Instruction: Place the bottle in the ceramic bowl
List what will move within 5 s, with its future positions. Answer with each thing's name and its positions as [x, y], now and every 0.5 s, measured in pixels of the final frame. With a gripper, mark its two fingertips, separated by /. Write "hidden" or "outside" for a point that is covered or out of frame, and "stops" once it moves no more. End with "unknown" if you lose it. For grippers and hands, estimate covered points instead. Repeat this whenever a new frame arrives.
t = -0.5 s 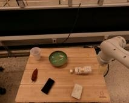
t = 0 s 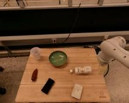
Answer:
robot's right gripper: [99, 74]/[96, 59] [99, 74]/[96, 59] [99, 74]/[96, 59] [92, 73]/[88, 59] [89, 72]/[83, 59] [89, 71]/[81, 59] [89, 71]/[80, 59] [89, 70]/[80, 60] [90, 69]/[79, 60] [91, 69]/[79, 61] [91, 68]/[79, 61]

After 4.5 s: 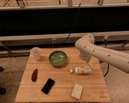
robot's right gripper: [91, 69]/[79, 61] [91, 68]/[79, 61] [90, 68]/[78, 61] [90, 67]/[77, 62] [89, 67]/[76, 62] [88, 66]/[75, 63] [87, 65]/[75, 63] [86, 65]/[74, 63] [86, 65]/[74, 63] [91, 68]/[79, 63] [90, 72]/[79, 65]

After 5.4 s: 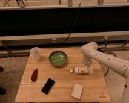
white labeled plastic bottle: [81, 70] [79, 69] [77, 68] [75, 66] [73, 65] [71, 64] [70, 63] [68, 61] [66, 60] [65, 59] [61, 57]
green ceramic bowl: [58, 59] [58, 58] [58, 58] [58, 58] [57, 58] [57, 58] [57, 58] [57, 58] [56, 57] [55, 56] [55, 56]
robot's right gripper: [90, 74]/[80, 66] [89, 75]/[80, 66] [86, 73]/[81, 69] [84, 71]/[83, 70] [83, 69]/[82, 68] [80, 66]/[79, 65] [76, 62]/[75, 61] [73, 59]/[72, 59] [69, 57]/[68, 56] [69, 56]/[68, 55] [65, 54]/[64, 53]

